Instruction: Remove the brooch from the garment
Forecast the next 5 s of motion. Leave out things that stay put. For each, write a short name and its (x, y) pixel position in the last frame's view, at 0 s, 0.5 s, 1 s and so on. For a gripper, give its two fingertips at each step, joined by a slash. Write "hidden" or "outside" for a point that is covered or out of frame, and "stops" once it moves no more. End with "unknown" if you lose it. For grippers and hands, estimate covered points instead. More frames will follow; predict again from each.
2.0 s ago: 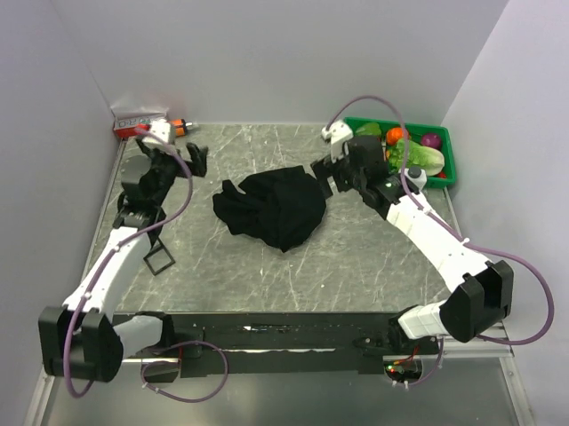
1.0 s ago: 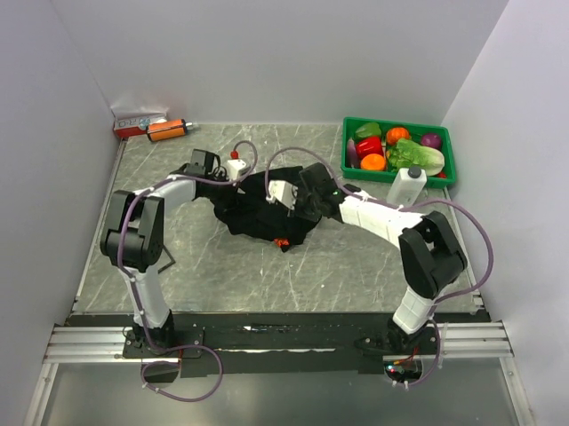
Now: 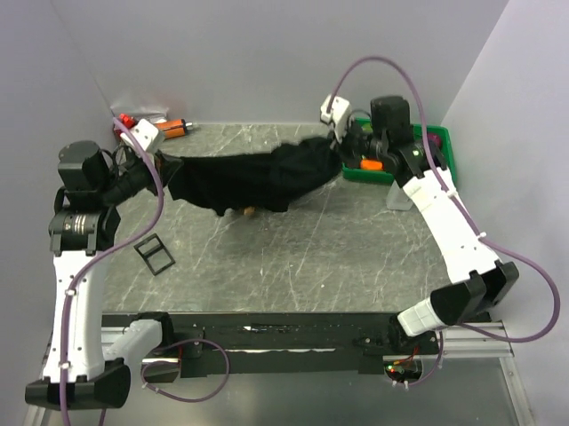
black T-shirt: (256, 177) (264, 172) (271, 106) (271, 212) (270, 215) (270, 215) (270, 211) (270, 199) (263, 87) (252, 88) (272, 173)
orange leaf-shaped brooch: (249, 211) (257, 231) (231, 131) hidden hidden hidden hidden hidden (178, 98) (173, 143) (178, 228)
robot's left gripper: (181, 160)/(181, 160) (184, 128)/(184, 128) (156, 38)/(156, 38) (189, 223)/(189, 223) (182, 235)/(182, 235) (182, 236)/(182, 236) (182, 234)/(182, 234) (169, 193)/(169, 193) (114, 12)/(114, 12) outside (126, 52)/(126, 52)
robot's right gripper: (328, 151)/(328, 151) (341, 129)/(341, 129) (355, 91)/(355, 90) (349, 230)/(360, 222) (329, 204)/(338, 194) (300, 240)/(303, 223) (299, 257)/(299, 240) (319, 164)/(319, 164) (393, 25)/(393, 25) (459, 22)/(459, 22) (437, 86)/(437, 86)

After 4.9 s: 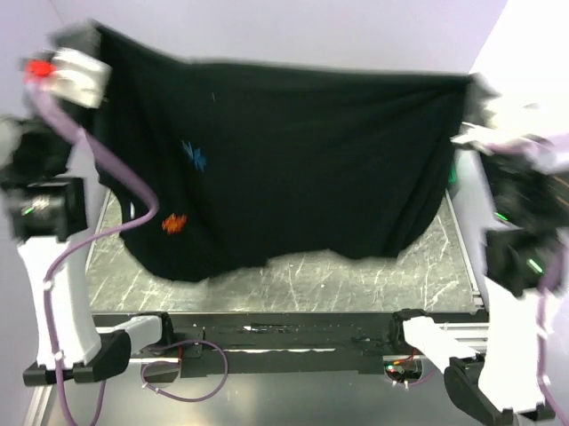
black T-shirt: (271, 162) (276, 242) (274, 221) (274, 217) stops
orange leaf-shaped brooch: (174, 224) (203, 253) (208, 231) hidden hidden hidden (206, 225) stops
robot's left gripper: (100, 28)/(100, 28) (191, 142)/(191, 142) (184, 121)/(198, 128) (188, 165)/(205, 176) (206, 218)/(219, 227) (204, 222)/(216, 231) (206, 215)/(215, 221) (198, 211)/(205, 215) (200, 217)/(213, 223) stops
robot's right gripper: (462, 71)/(462, 71) (370, 158)/(370, 158) (358, 130)/(370, 121) (304, 173)/(316, 159) (317, 240)/(328, 228) (318, 236)/(328, 224) stops

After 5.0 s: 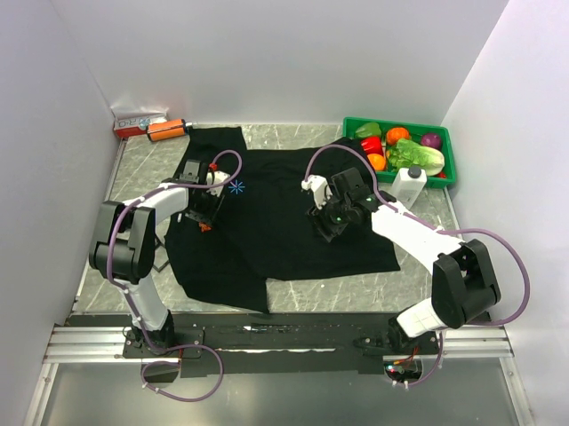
black T-shirt: (274, 217) (276, 218) (282, 223) stops
orange leaf-shaped brooch: (205, 225) (212, 231) (228, 251) (232, 254) (233, 254) (233, 255) hidden (227, 254) stops
robot's left gripper: (204, 220)/(213, 224) (206, 214)/(215, 219) (227, 249)/(232, 252) (227, 238)/(235, 241) (220, 236)/(229, 248) (229, 240)/(240, 252) (230, 247)/(241, 257) (218, 239)/(230, 247) (215, 243)/(226, 250) (223, 245)/(233, 249) (218, 245)/(228, 249)
robot's right gripper: (314, 237)/(324, 224) (311, 237)/(321, 224) (311, 241)/(321, 228) (307, 244)/(316, 231) stops

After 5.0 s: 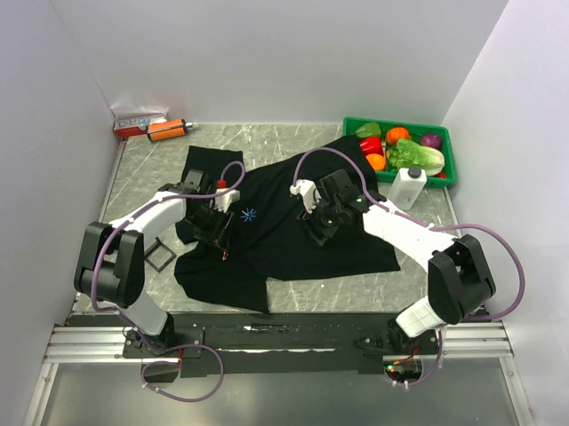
orange leaf-shaped brooch: (225, 255) (225, 255) (228, 256) (227, 257) (224, 256) (223, 254) (221, 255) (226, 244) (232, 252) (237, 260) hidden
robot's left gripper: (218, 245)/(228, 249) (218, 244)/(229, 249) (226, 246)/(237, 254) (226, 252)/(236, 262) (225, 249)/(229, 253) (226, 245)/(228, 247) (223, 249)/(223, 249) (232, 235)/(232, 235) (234, 248)/(234, 248) (241, 251)/(241, 251) (240, 254)/(240, 254)
robot's right gripper: (305, 242)/(314, 229) (305, 242)/(314, 229) (305, 242)/(314, 228) (305, 241)/(314, 228) (305, 241)/(314, 228) (304, 243)/(313, 230) (302, 244)/(309, 231) (271, 241)/(276, 227) (253, 254)/(257, 239) (234, 260)/(239, 245) (233, 267)/(235, 258)

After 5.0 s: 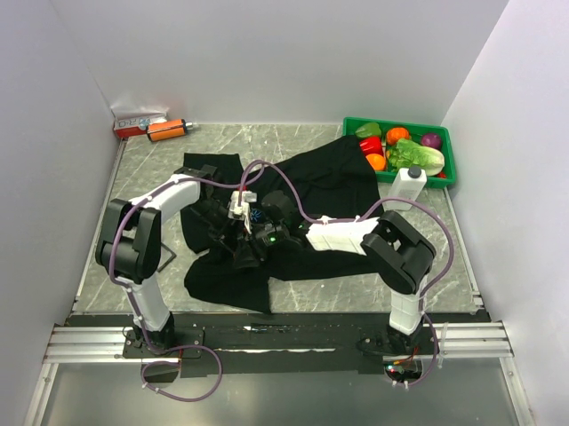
robot's right gripper: (234, 267)/(235, 259) (234, 268)/(234, 265) (238, 274)/(237, 262) (240, 271)/(239, 258) (239, 260)/(240, 247) (233, 261)/(233, 244) (235, 264)/(236, 250) (232, 261)/(234, 250) (230, 260)/(231, 247) (231, 261)/(231, 249) (239, 271)/(241, 265)

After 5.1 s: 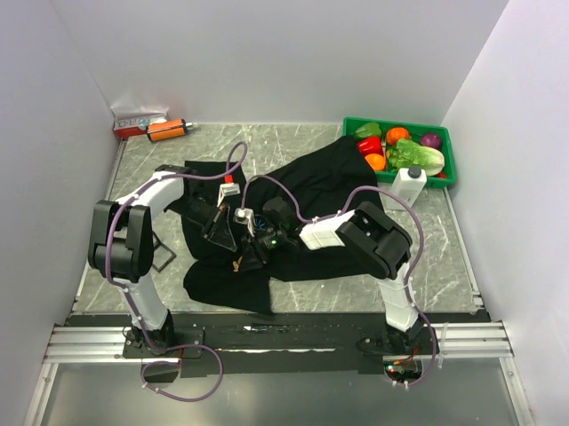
orange leaf-shaped brooch: (236, 264) (242, 265) (242, 270) (241, 269) (241, 265) (243, 253) (244, 244) stops
robot's right gripper: (239, 271)/(241, 265) (245, 268)/(245, 266) (245, 269)/(246, 265) (245, 270)/(247, 267) (243, 267)/(244, 266) (251, 251)/(251, 250) (247, 244)/(248, 243) (247, 244)/(248, 243) (247, 244)/(249, 243) (246, 245)/(247, 245) (244, 240)/(245, 240)

